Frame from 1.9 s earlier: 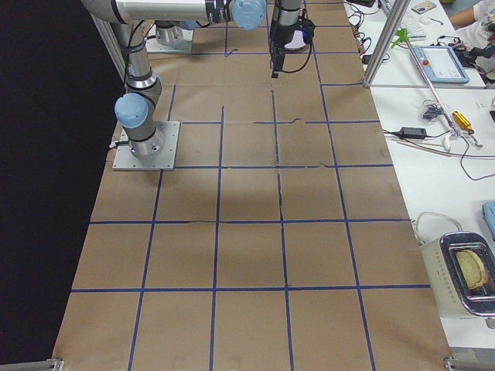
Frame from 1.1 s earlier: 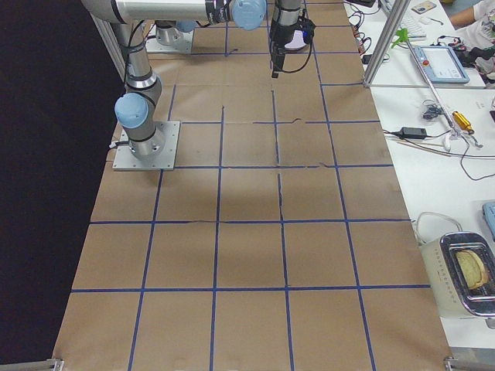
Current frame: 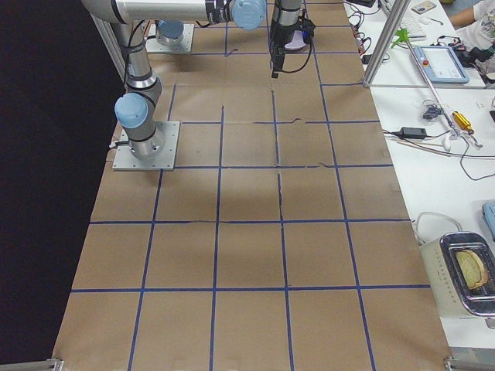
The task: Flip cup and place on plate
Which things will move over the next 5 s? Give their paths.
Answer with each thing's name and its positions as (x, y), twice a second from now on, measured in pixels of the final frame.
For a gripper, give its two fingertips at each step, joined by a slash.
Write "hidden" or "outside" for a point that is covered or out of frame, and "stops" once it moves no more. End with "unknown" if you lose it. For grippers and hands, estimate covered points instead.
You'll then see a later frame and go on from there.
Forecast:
robot's left gripper: outside outside/(281, 1) (284, 10)/(285, 11) (281, 17)/(281, 17) (279, 24)/(279, 25) (279, 23)/(279, 24) (279, 24)/(278, 25) (279, 20)/(278, 26) (276, 4)/(277, 14) outside outside

